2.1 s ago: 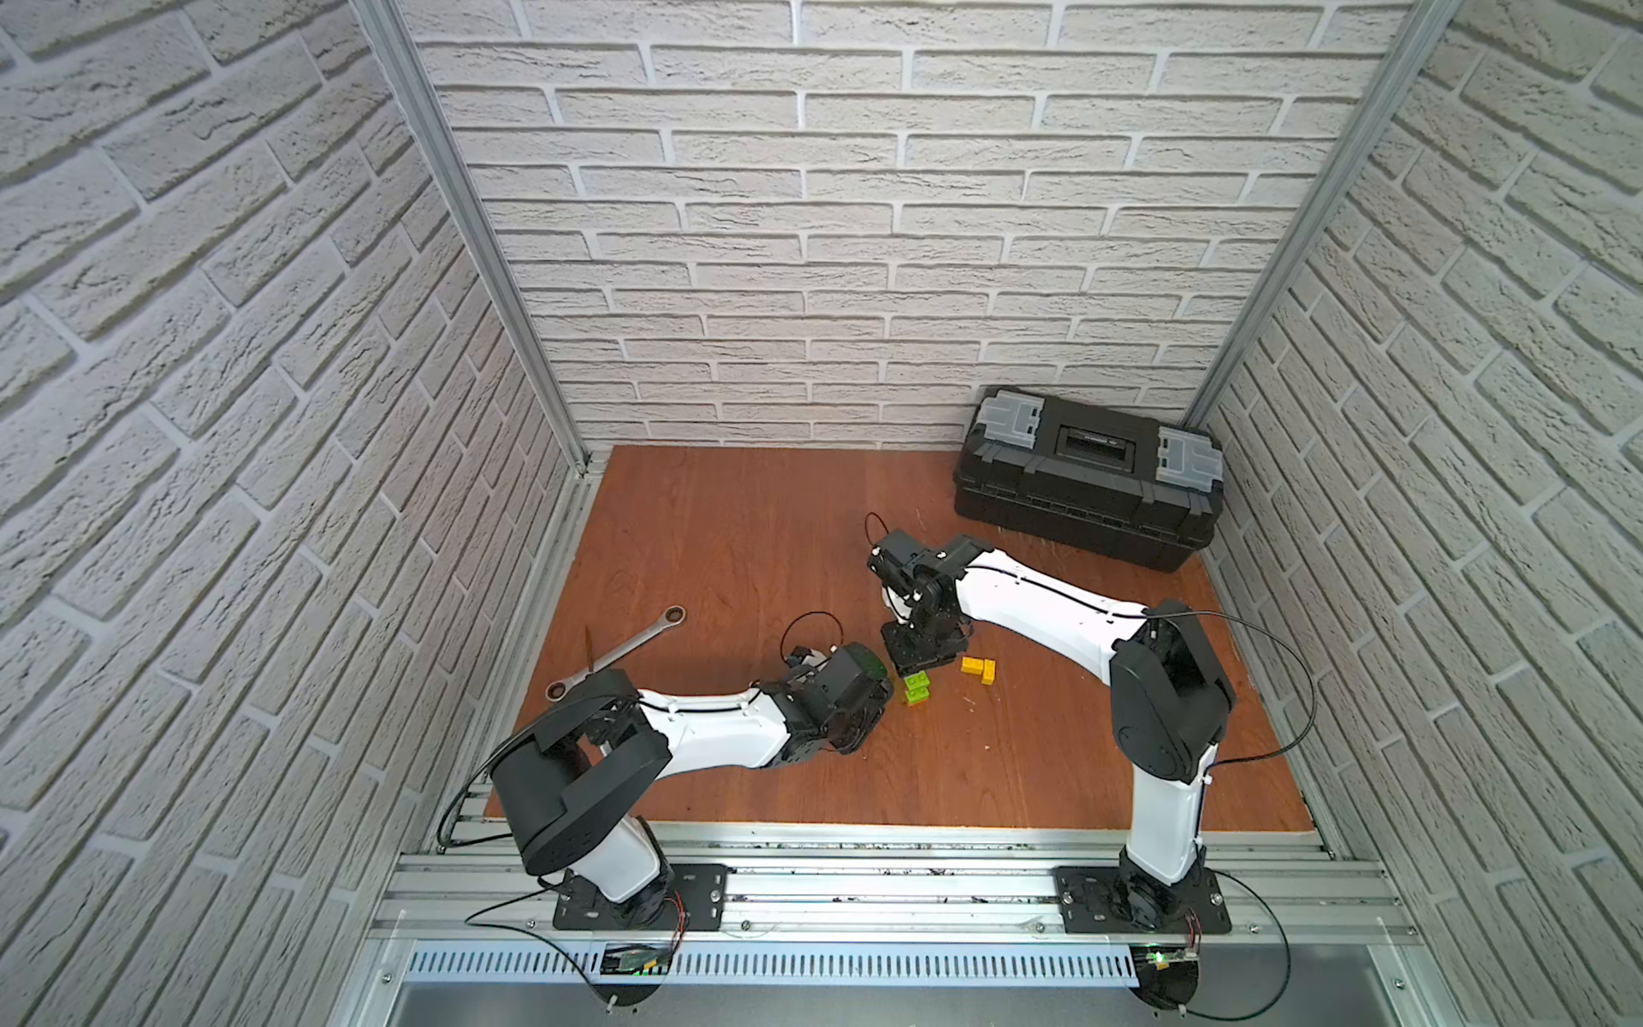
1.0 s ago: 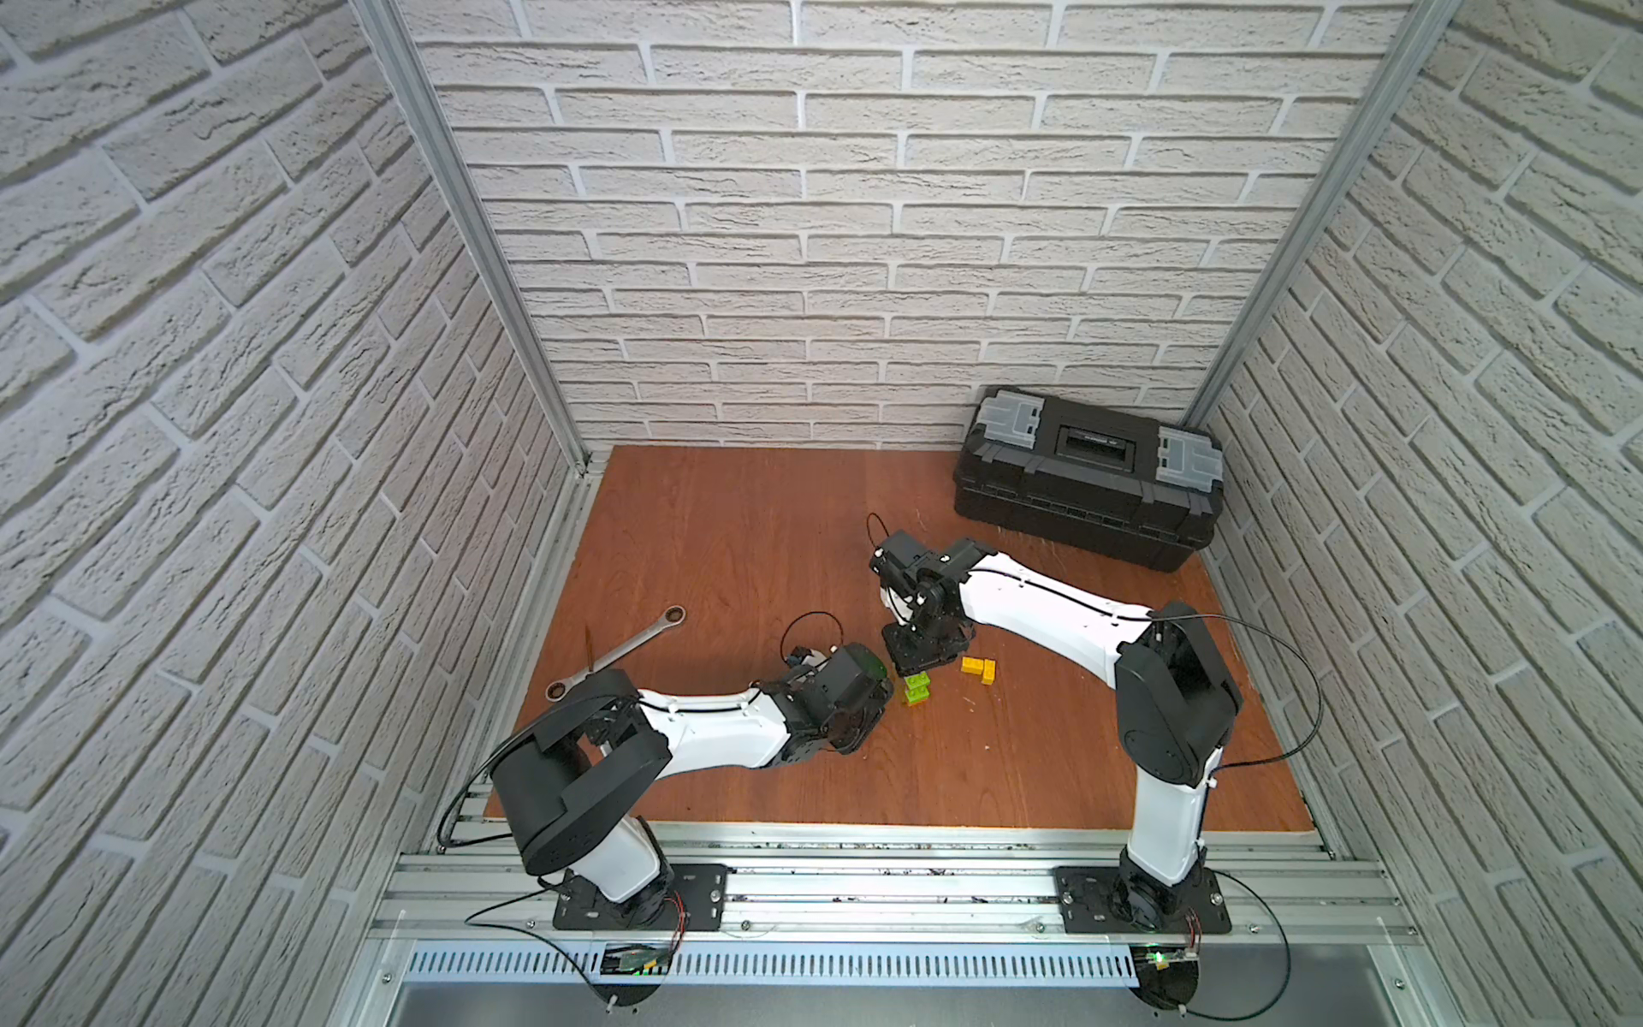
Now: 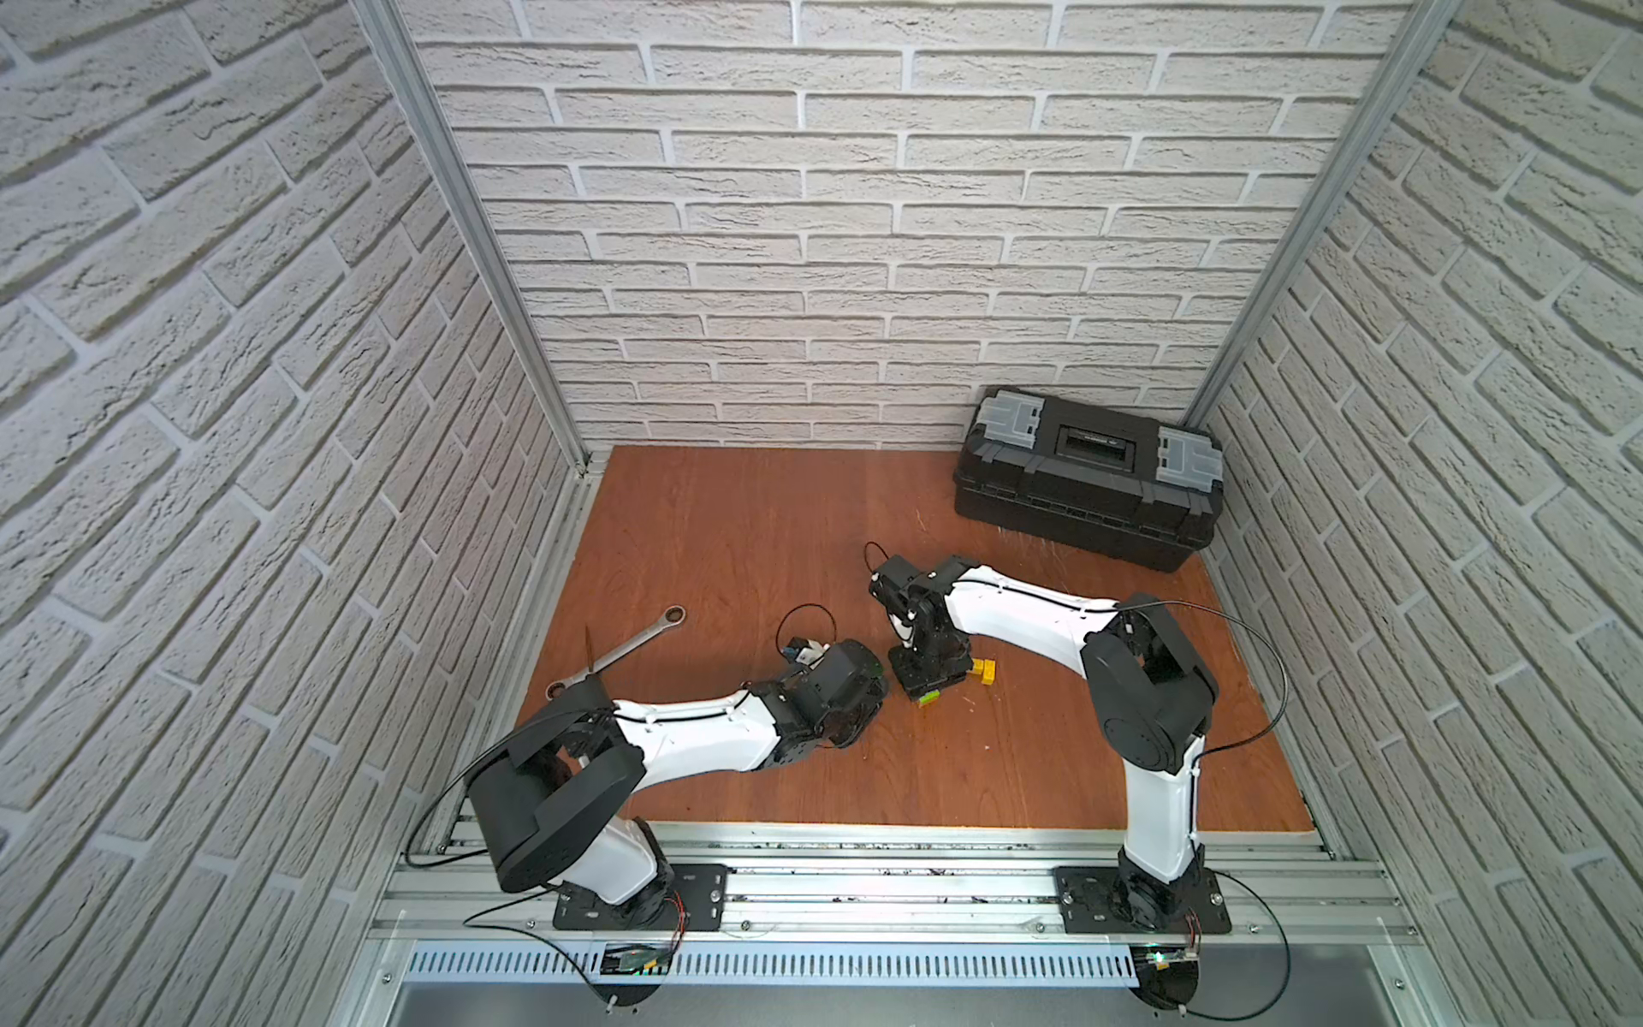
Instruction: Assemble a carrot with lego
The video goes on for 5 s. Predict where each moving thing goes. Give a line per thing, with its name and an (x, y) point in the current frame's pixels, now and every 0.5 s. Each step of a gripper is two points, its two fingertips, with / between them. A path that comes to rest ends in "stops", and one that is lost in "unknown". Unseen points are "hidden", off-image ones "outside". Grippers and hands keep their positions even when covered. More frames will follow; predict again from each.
robot's left gripper: (876, 692)/(876, 692) (850, 671)/(850, 671) (811, 681)/(811, 681) (806, 684)/(806, 684) (805, 686)/(805, 686) (805, 688)/(805, 688) (805, 689)/(805, 689) (805, 690)/(805, 690) (822, 678)/(830, 671) (887, 575)/(902, 585) (927, 653)/(930, 659)
robot's right gripper: (911, 697)/(934, 689) (900, 684)/(934, 673) (912, 668)/(953, 656) (927, 649)/(941, 645) (919, 654)/(929, 651) (919, 670)/(927, 668) (918, 671)/(929, 668) (914, 659)/(938, 652) (958, 643)/(984, 639) (1006, 625)/(1040, 627) (1013, 633)/(1046, 637)

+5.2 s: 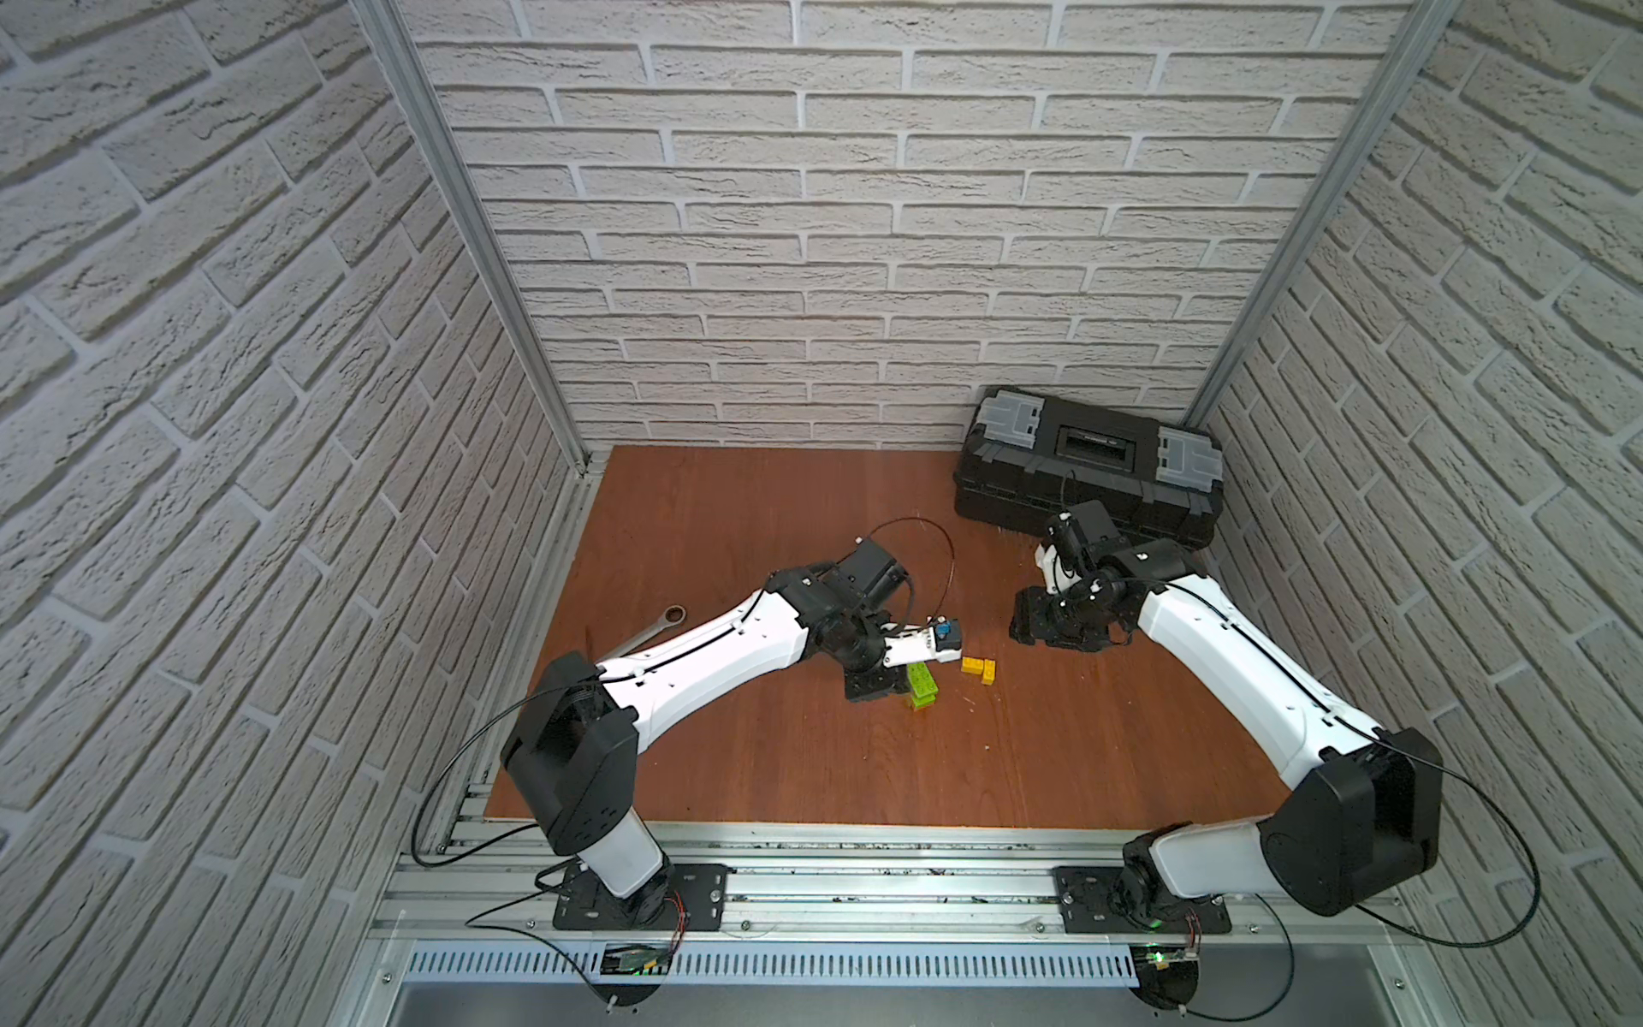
robot's left gripper: (904, 677)/(906, 688) (908, 616)/(887, 677) (938, 663)/(900, 707) (930, 671)/(900, 701) (928, 682)/(915, 701) (925, 693)/(921, 716) (916, 688)/(918, 715) (914, 651)/(926, 710) (894, 628)/(915, 694) (832, 561)/(891, 600) (839, 581)/(903, 599)
robot's right gripper: (1012, 632)/(1051, 637) (1048, 610)/(1115, 623) (1041, 630)/(1104, 643) (1035, 634)/(1095, 645) (1026, 639)/(1084, 651) (1018, 637)/(1073, 650) (1016, 639)/(1070, 651) (1017, 644)/(1073, 657) (1018, 639)/(1069, 649) (979, 669)/(1002, 672) (984, 676)/(1004, 677)

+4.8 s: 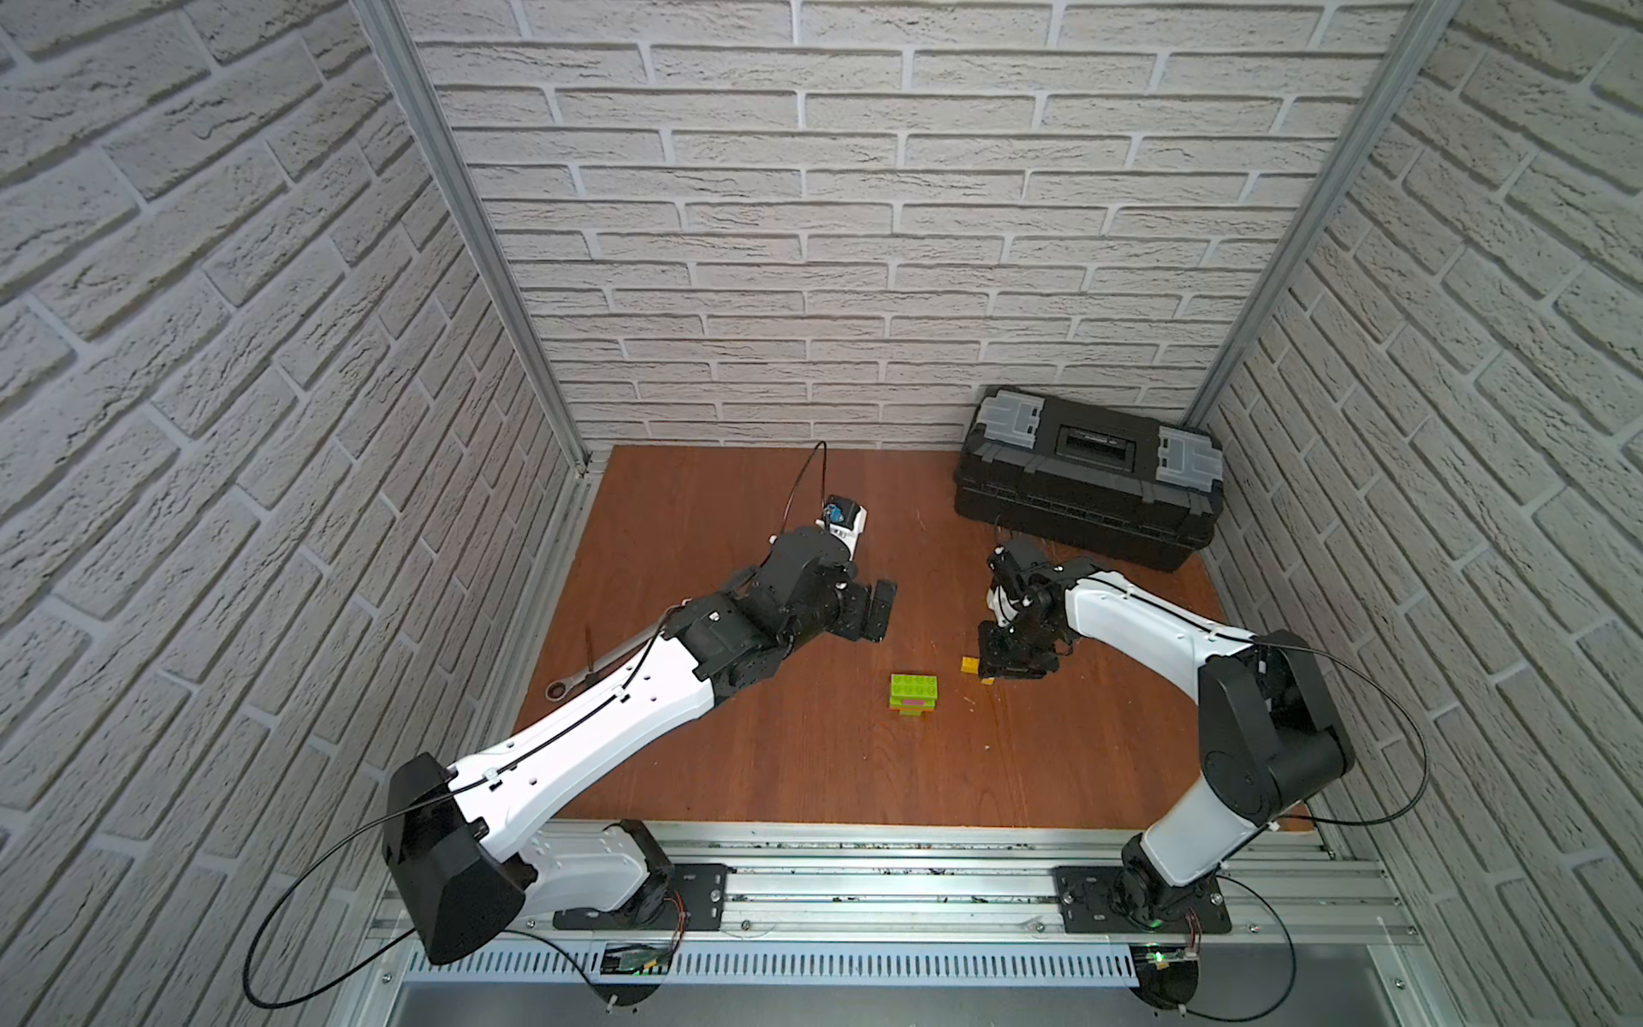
robot's left gripper: (828, 568)/(892, 588) (844, 590)/(908, 604) (853, 602)/(916, 617) (856, 608)/(919, 623) (857, 614)/(920, 628) (859, 624)/(920, 636) (859, 636)/(914, 645) (896, 652)/(904, 652) (906, 665)/(906, 665) stops
robot's right gripper: (980, 674)/(1003, 676) (983, 678)/(1001, 679) (980, 672)/(998, 672) (983, 677)/(998, 677) (984, 678)/(999, 678) (986, 675)/(997, 675) (990, 675)/(999, 675) (996, 646)/(1006, 647) (962, 652)/(971, 652) (943, 669)/(953, 670) (929, 682)/(938, 682)

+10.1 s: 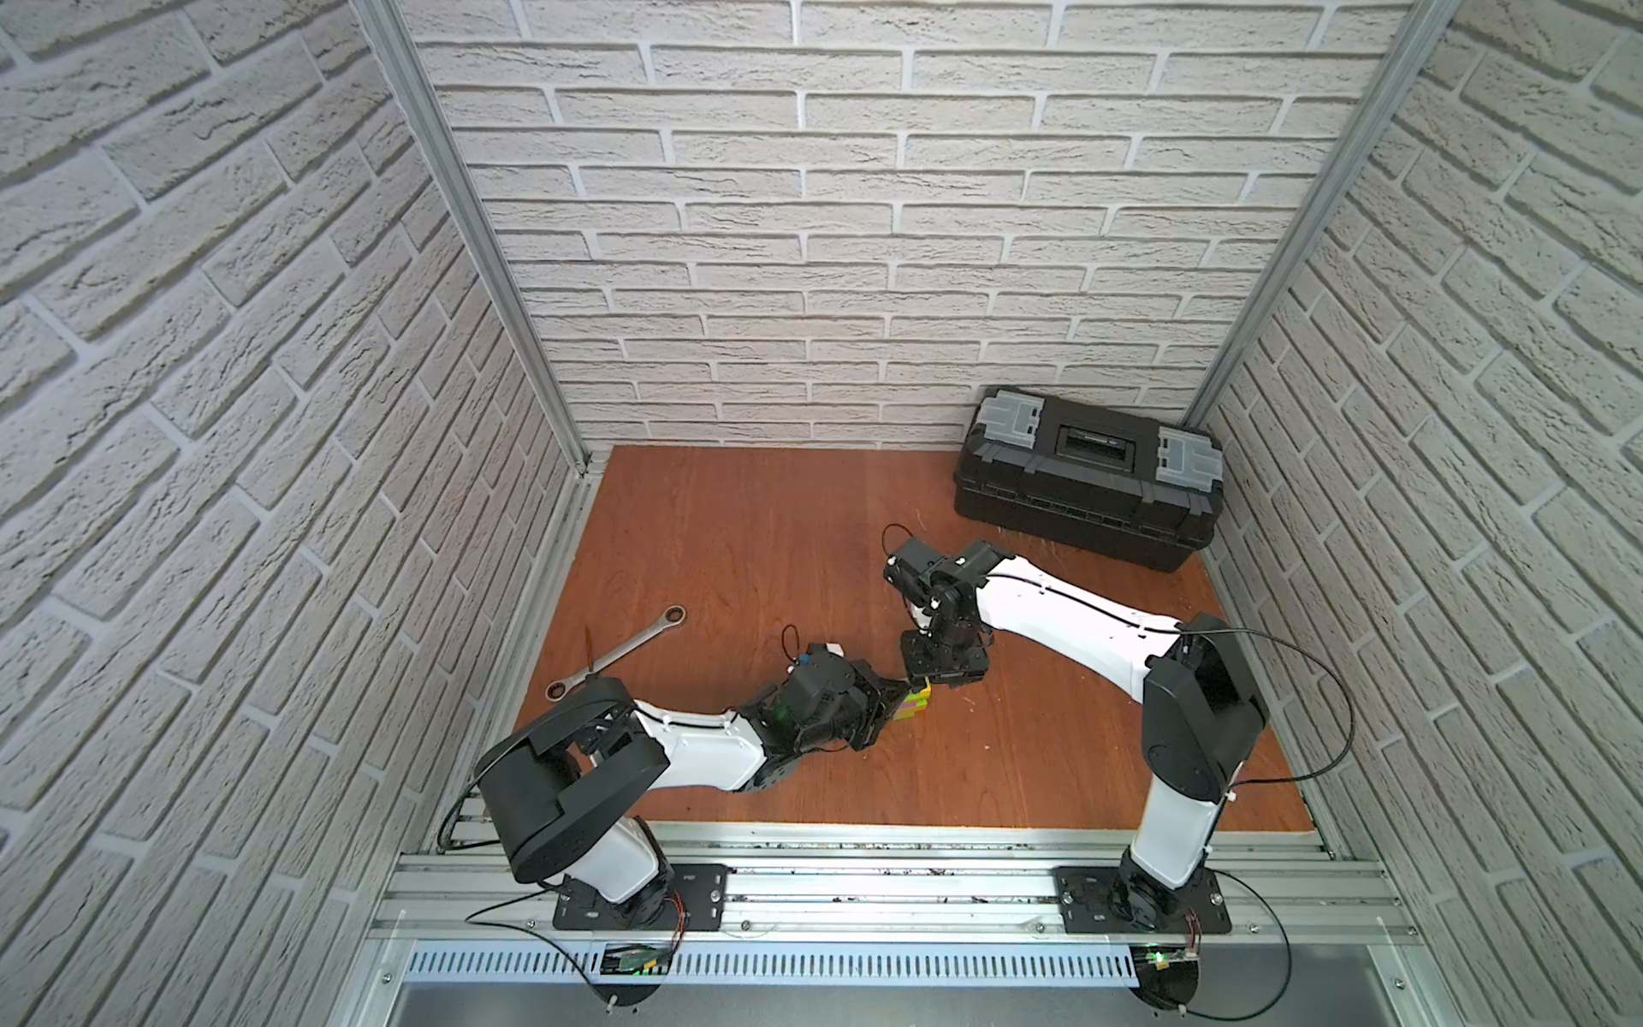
green and orange lego assembly: (911, 701) (896, 701) (911, 696) (937, 693) (953, 691) stops
small yellow lego brick: (924, 688) (906, 680) (940, 686) (965, 695) (981, 701) stops
robot's left gripper: (906, 694)/(906, 694) (894, 695)/(894, 695) (868, 684)/(868, 684) (836, 687)/(854, 673) (824, 686)/(857, 664) (838, 674)/(877, 656) (862, 669)/(886, 657) (941, 669)/(941, 669) (929, 681)/(929, 681) (926, 693)/(926, 693) (923, 697)/(923, 697)
robot's right gripper: (913, 689)/(947, 685) (943, 620)/(976, 623) (961, 626)/(993, 625) (965, 642)/(993, 642) (974, 673)/(1008, 677) (983, 658)/(1014, 662) (995, 659)/(1022, 664) (982, 669)/(1004, 676) (980, 672)/(997, 677) (980, 672)/(994, 676) (971, 677)/(982, 680)

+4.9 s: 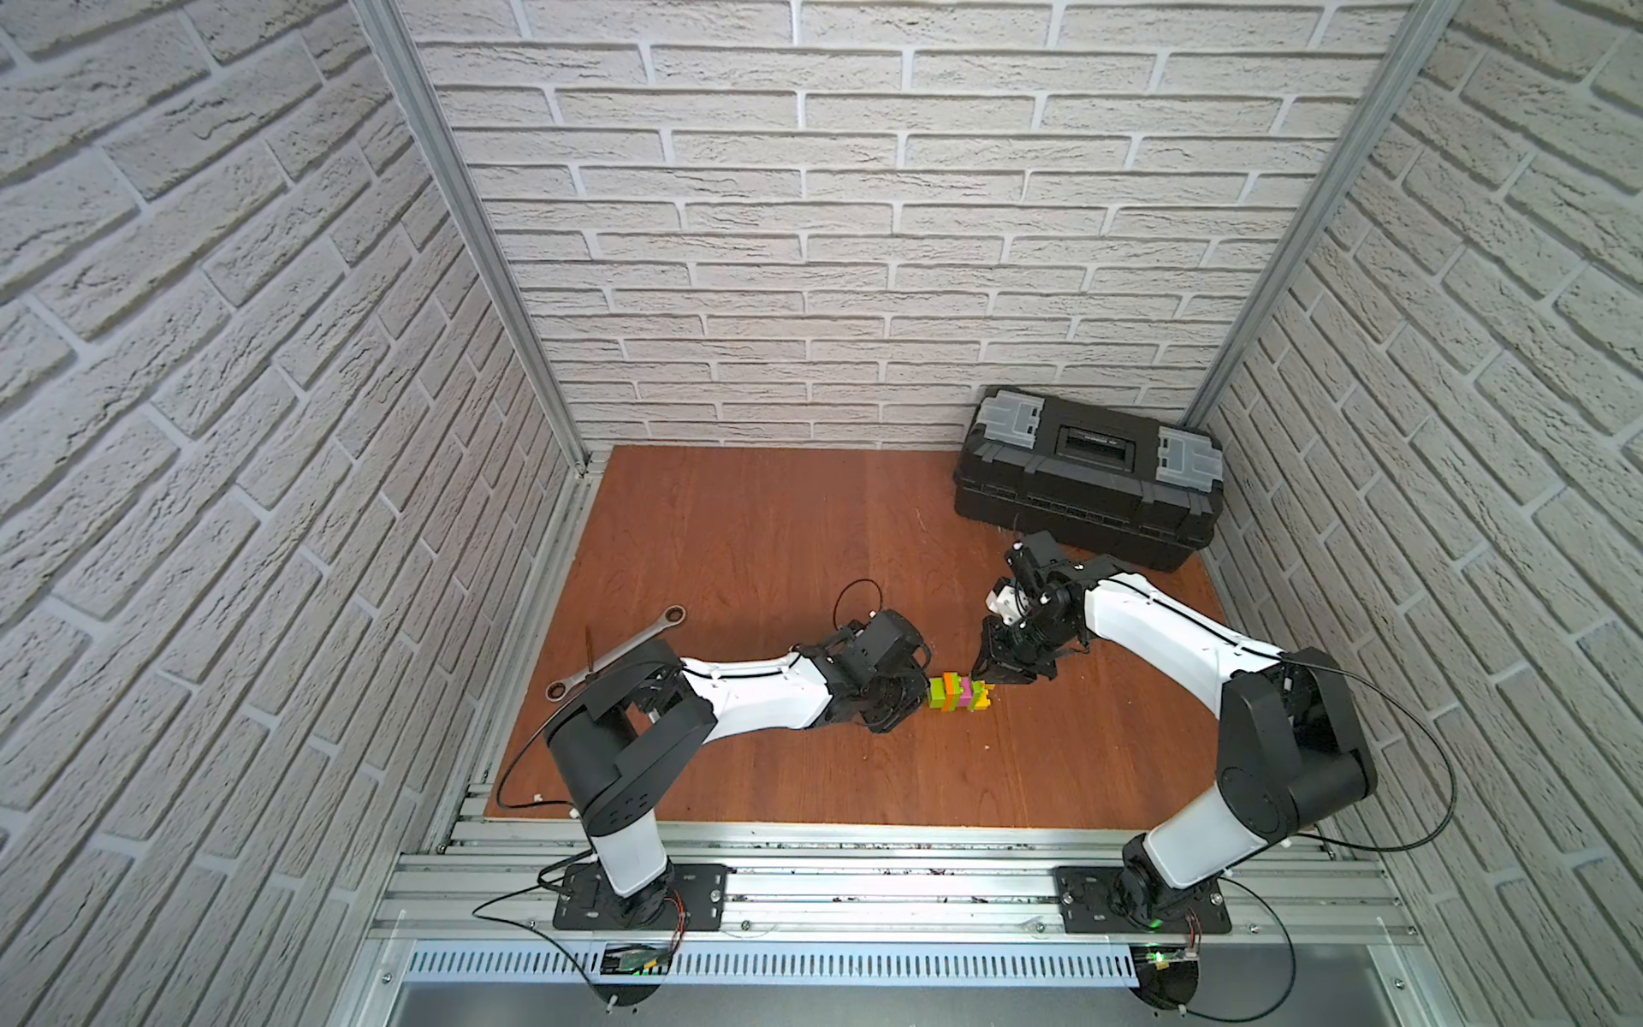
robot's left gripper: (922, 697)/(922, 697) (923, 699)/(923, 699) (918, 707)/(918, 707) (908, 669)/(908, 669) (953, 556)/(999, 573) (978, 649)/(988, 703) (994, 666)/(998, 708) (996, 689)/(998, 719) (984, 692)/(985, 723) (986, 649)/(986, 691) (968, 661)/(974, 705)
robot's right gripper: (973, 677)/(984, 680) (963, 679)/(974, 682) (961, 664)/(973, 668) (967, 662)/(992, 670) (1076, 589)/(1118, 610) (1140, 578)/(1199, 605) (1160, 584)/(1221, 612) (1166, 576)/(1229, 603) (1163, 578)/(1225, 604) (1151, 584)/(1211, 609) (1128, 595)/(1181, 620)

